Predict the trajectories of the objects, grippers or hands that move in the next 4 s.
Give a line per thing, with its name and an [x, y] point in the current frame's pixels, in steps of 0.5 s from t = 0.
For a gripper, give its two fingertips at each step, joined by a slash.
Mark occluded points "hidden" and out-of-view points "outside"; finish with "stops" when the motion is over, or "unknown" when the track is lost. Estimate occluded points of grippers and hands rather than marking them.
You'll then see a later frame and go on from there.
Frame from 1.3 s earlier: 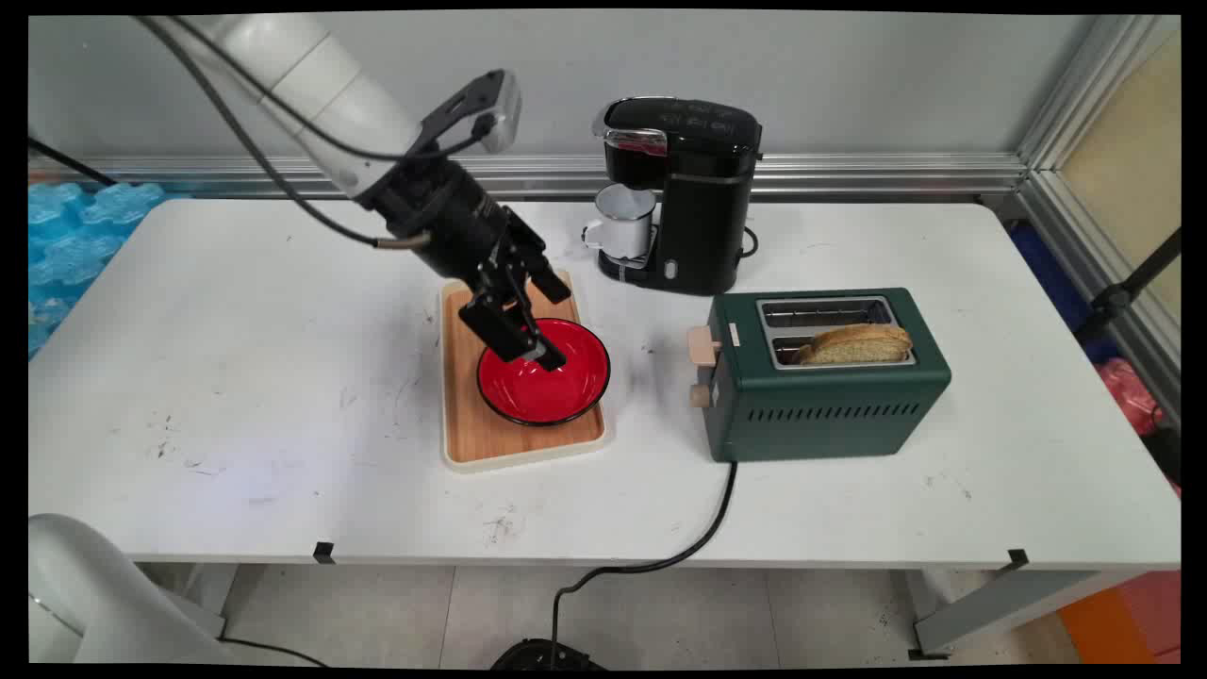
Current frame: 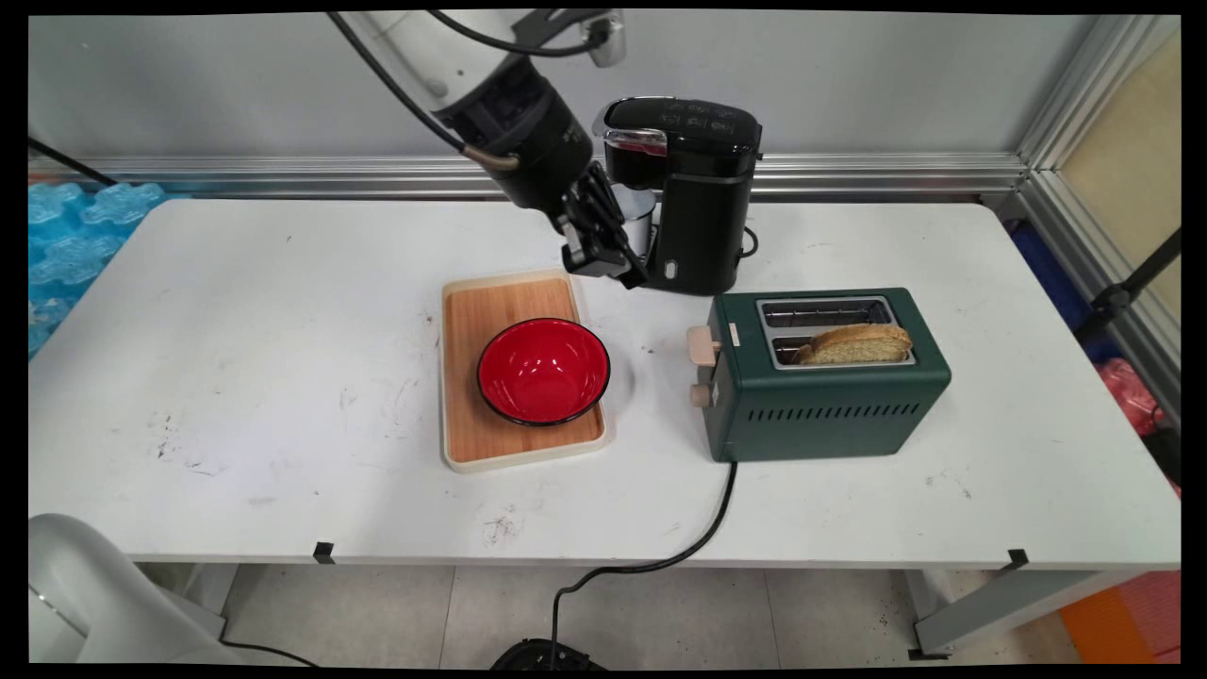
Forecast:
beige toaster lever: [702, 345] [702, 345] [702, 345] [702, 347] [702, 351] [702, 356] [701, 363] [700, 376] [700, 383]
robot gripper: [632, 283]/[639, 275] [651, 294]/[658, 287] [670, 304]/[676, 298] [685, 315]/[691, 309] [693, 326]/[699, 320] [701, 337]/[708, 331] [705, 348]/[712, 342] [703, 359]/[709, 353] [702, 366]/[707, 360]

